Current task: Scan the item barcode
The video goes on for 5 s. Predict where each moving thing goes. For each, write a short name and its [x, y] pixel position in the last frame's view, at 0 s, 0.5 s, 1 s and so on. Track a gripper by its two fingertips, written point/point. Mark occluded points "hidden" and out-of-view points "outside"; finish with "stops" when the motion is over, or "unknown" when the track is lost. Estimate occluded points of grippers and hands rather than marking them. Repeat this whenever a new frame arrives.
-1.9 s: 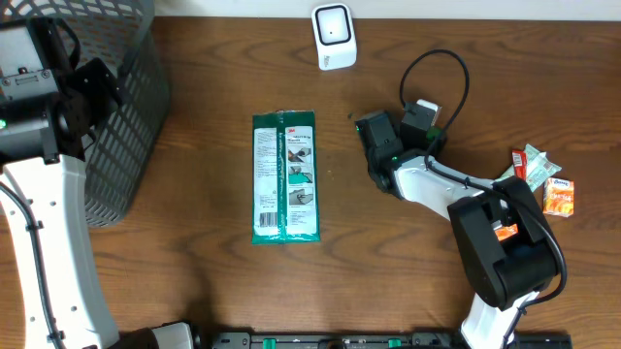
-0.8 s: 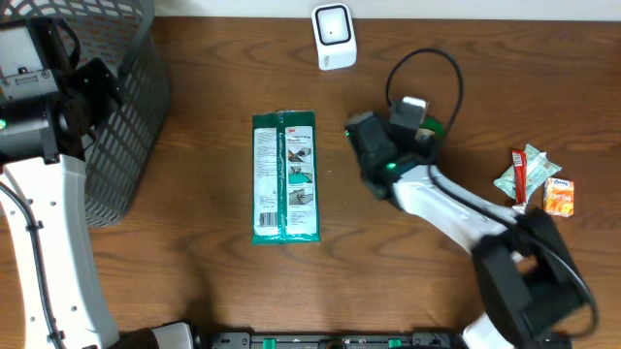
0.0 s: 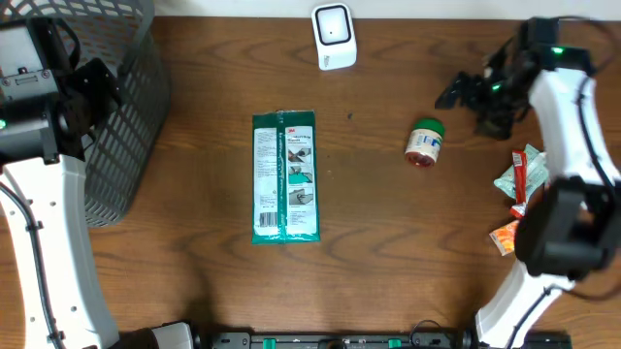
small jar with green lid: [425, 142] [425, 143] [424, 143] [421, 142] [420, 142] [421, 143] [422, 138] [419, 131] [409, 137] stops
robot's right gripper: [433, 108]/[469, 132] [405, 124]/[442, 143] [405, 117]/[436, 131] [401, 120]/[434, 130] [400, 125]/[431, 123] [404, 131]/[432, 128] [408, 132]/[432, 131] [416, 106]/[443, 107] [399, 133]/[426, 134] [406, 122]/[454, 123] [432, 132]/[486, 135]

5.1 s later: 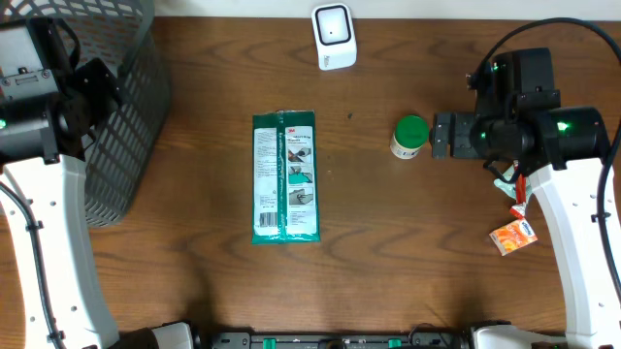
robot's right gripper: [432, 136]/[486, 139] [428, 149]/[480, 151] [426, 156]/[478, 158] [418, 161]/[468, 163] [416, 161]/[465, 163] [415, 154]/[464, 156] [414, 139]/[462, 141] [413, 141]/[462, 142] [418, 130]/[468, 133] [412, 140]/[459, 143] [389, 154]/[434, 153]

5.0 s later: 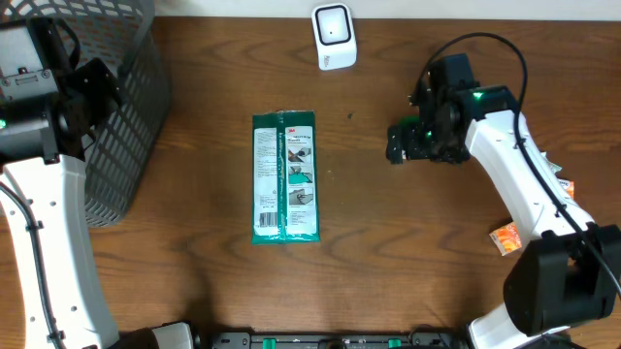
robot's right gripper: [389, 154]/[434, 153] [388, 144]/[433, 140] [399, 88]/[448, 91] [386, 129]/[429, 138] [385, 131]/[427, 142] [392, 139]/[420, 147] [379, 94]/[406, 98] outside [319, 12]/[346, 4] [321, 18]/[346, 6] [356, 30]/[386, 16]

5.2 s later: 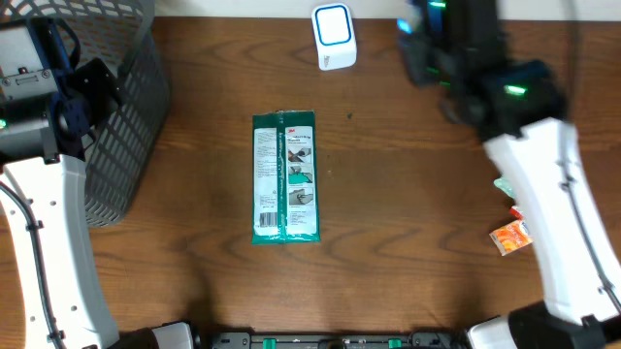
small jar with green lid: hidden [465, 129] [480, 165] hidden hidden [483, 169] [483, 169] [483, 169] [483, 169] [483, 169] hidden
green and white 3M packet: [285, 176] [285, 176] [285, 176] [285, 176] [285, 176] [290, 175] [298, 172] [300, 170] stops
robot's left gripper: [52, 117]/[104, 86] [52, 117]/[104, 86] [52, 117]/[104, 86] [52, 117]/[104, 86] [52, 117]/[104, 86] [52, 117]/[104, 86] [52, 117]/[104, 86] [52, 117]/[103, 86] [52, 117]/[104, 86] [52, 117]/[104, 86] [88, 137]/[135, 109]
robot's right gripper: [416, 48]/[453, 36] [450, 150]/[480, 146] [456, 169]/[502, 170] [420, 113]/[463, 116] [253, 153]/[292, 132] [280, 202]/[317, 180] [311, 192]/[350, 176] [313, 192]/[352, 176] [313, 192]/[353, 177] [316, 183]/[356, 173] [337, 167]/[372, 165]

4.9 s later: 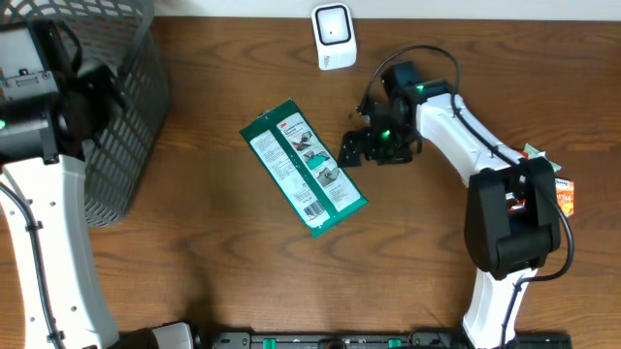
green and white 3M packet: [304, 168] [304, 168] [304, 168] [302, 169] [297, 173] [291, 174] [332, 118] [288, 28] [293, 20] [294, 14] [321, 12]
robot's left gripper: [64, 124]/[115, 94] [193, 148]/[217, 137] [246, 168]/[255, 164] [255, 178]/[264, 175] [257, 176]/[266, 173] [259, 175]/[265, 173] [223, 142]/[233, 137] [192, 143]/[224, 127] [188, 146]/[228, 126] stops
robot's right gripper: [339, 164]/[375, 163] [324, 167]/[358, 162] [324, 170]/[354, 164] [311, 185]/[337, 179] [304, 190]/[318, 187] [298, 194]/[298, 194] [334, 148]/[334, 148] [326, 65]/[326, 65] [321, 21]/[321, 21] [316, 12]/[316, 12] [325, 15]/[325, 15]

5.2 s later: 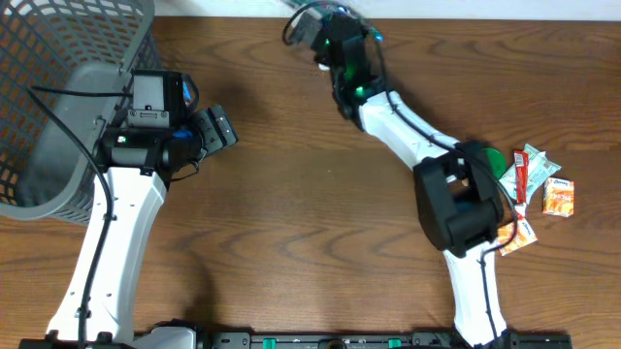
green and white 3M packet: [332, 12] [375, 65] [418, 118] [427, 148] [421, 153] stops
robot's right gripper: [334, 17]/[334, 17] [406, 66]/[406, 66] [423, 155]/[433, 152] [415, 140]/[460, 130] [416, 129]/[462, 119] [420, 126]/[467, 116] [485, 139]/[562, 117] [494, 248]/[575, 233] [488, 198]/[569, 190] [445, 192]/[505, 182] [451, 197]/[506, 197]

